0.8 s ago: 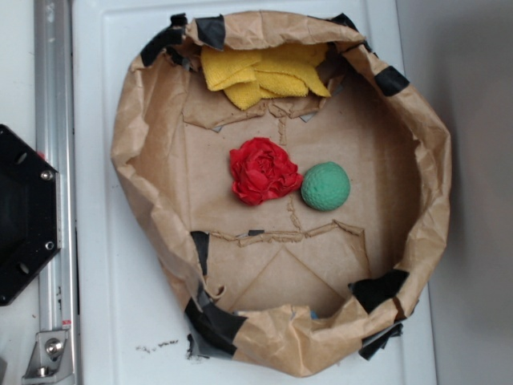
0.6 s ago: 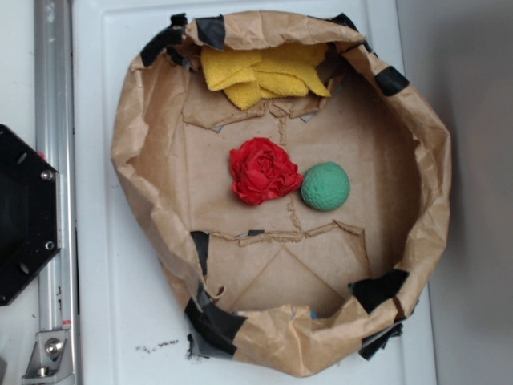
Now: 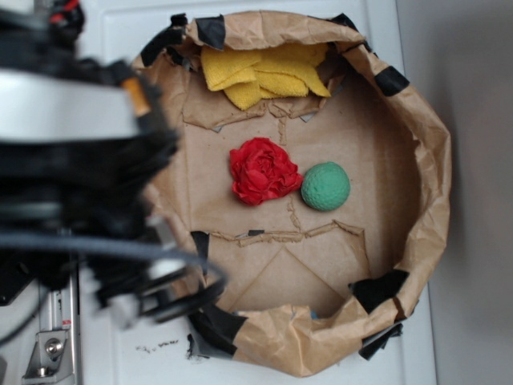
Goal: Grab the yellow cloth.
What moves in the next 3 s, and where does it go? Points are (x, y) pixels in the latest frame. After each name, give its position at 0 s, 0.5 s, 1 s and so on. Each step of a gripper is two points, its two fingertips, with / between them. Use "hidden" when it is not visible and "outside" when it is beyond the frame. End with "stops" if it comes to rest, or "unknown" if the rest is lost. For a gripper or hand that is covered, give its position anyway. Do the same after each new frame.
yellow cloth: (264, 72) (264, 72) hidden (266, 67) (275, 75) (287, 84) (298, 93)
black robot gripper: (156, 124)/(164, 233) (270, 111)/(285, 182) (271, 66)/(287, 117) (270, 47)/(280, 83) (275, 57)/(283, 87) (278, 68)/(286, 96) (281, 78)/(289, 105)

